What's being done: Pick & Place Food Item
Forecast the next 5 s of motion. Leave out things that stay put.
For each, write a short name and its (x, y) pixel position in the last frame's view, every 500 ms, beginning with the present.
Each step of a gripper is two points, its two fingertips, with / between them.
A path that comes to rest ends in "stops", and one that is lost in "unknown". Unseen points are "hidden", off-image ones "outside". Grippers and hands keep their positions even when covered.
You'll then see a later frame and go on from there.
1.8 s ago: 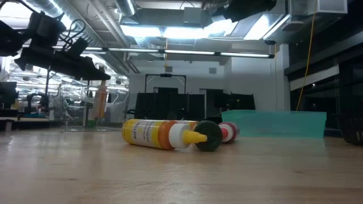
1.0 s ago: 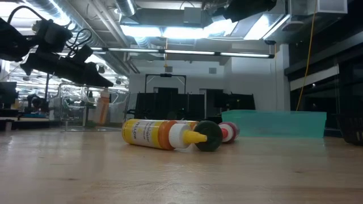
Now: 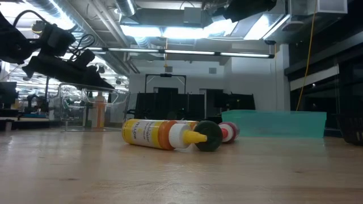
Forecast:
robot's left gripper: (113, 91)/(115, 91) (114, 57)/(117, 55) (121, 22)/(118, 17) (133, 8)/(131, 4) outside (143, 17)/(140, 12) (174, 9)/(171, 4) (187, 13)/(184, 9) (180, 42)/(176, 38) (183, 100)/(170, 99) (201, 128)/(184, 130)
robot's right gripper: (225, 16)/(230, 21) (225, 16)/(230, 21) (218, 8)/(225, 11) outside outside outside outside outside outside outside outside

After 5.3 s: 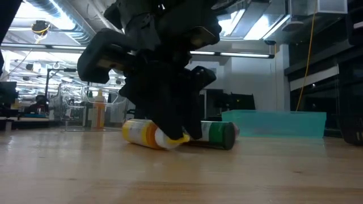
yellow squeeze bottle: (153, 134) (151, 134) (145, 133) (143, 129) (137, 132) (137, 132) (137, 132) (137, 131) (136, 130) (143, 87) (150, 34)
robot's left gripper: (195, 137)/(178, 140) (190, 140)/(172, 143) (184, 141)/(175, 143) (186, 140)/(186, 141) (205, 81)/(205, 81) (184, 117)/(175, 119) (183, 129)/(172, 131) (171, 150)/(162, 153) (168, 148)/(165, 149) (236, 55)/(235, 55) outside

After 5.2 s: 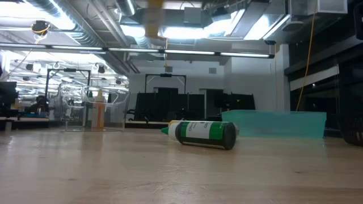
yellow squeeze bottle: (154, 12) (109, 39) (106, 64) (108, 75) (109, 83) (109, 91) (110, 98) (111, 105) (111, 110) stops
robot's left gripper: outside (121, 15)/(121, 15) (116, 42)/(117, 41) (119, 55)/(120, 55) (120, 57)/(121, 56) (121, 71)/(122, 71) (121, 85)/(122, 85) (124, 86)/(124, 86) (125, 92)/(126, 92) (128, 88)/(129, 88) (129, 85)/(130, 84)

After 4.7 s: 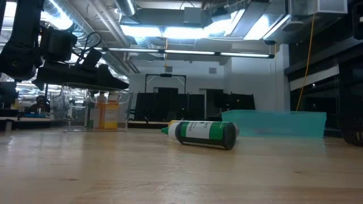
robot's left gripper: (128, 88)/(130, 87) (131, 65)/(132, 63) (147, 1)/outside (166, 56)/(160, 55) (170, 100)/(160, 100) (170, 116)/(162, 117) (165, 132)/(157, 133) (173, 130)/(166, 132) (168, 140)/(160, 141) (169, 141)/(161, 143) (171, 139)/(164, 141)

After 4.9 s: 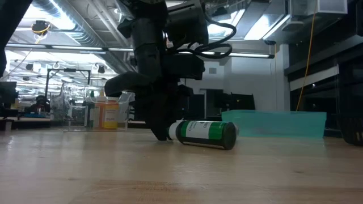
green squeeze bottle: (201, 134) (201, 134) (204, 132) (173, 64) hidden hidden hidden hidden hidden hidden (142, 58)
robot's left gripper: (170, 140)/(162, 142) (172, 138)/(165, 140) (171, 137)/(168, 137) (137, 61)/(135, 61) (137, 34)/(136, 34) (124, 48)/(123, 48) outside outside outside (129, 22)/(128, 23) (131, 51)/(129, 51)

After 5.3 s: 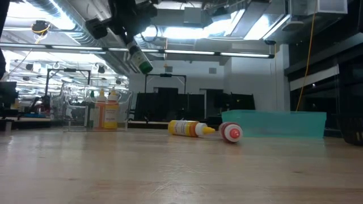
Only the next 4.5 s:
green squeeze bottle: (139, 57) (138, 53) (135, 60) (157, 51) hidden hidden hidden hidden hidden (297, 5)
robot's left gripper: (129, 45)/(127, 46) (130, 40)/(128, 41) (123, 48)/(122, 48) (141, 55)/(141, 55) (182, 29)/(182, 29) outside (281, 9)/(284, 8) (282, 1)/outside outside (290, 19)/(292, 17)
robot's right gripper: outside outside outside outside outside outside outside outside outside/(320, 7) outside/(312, 5)

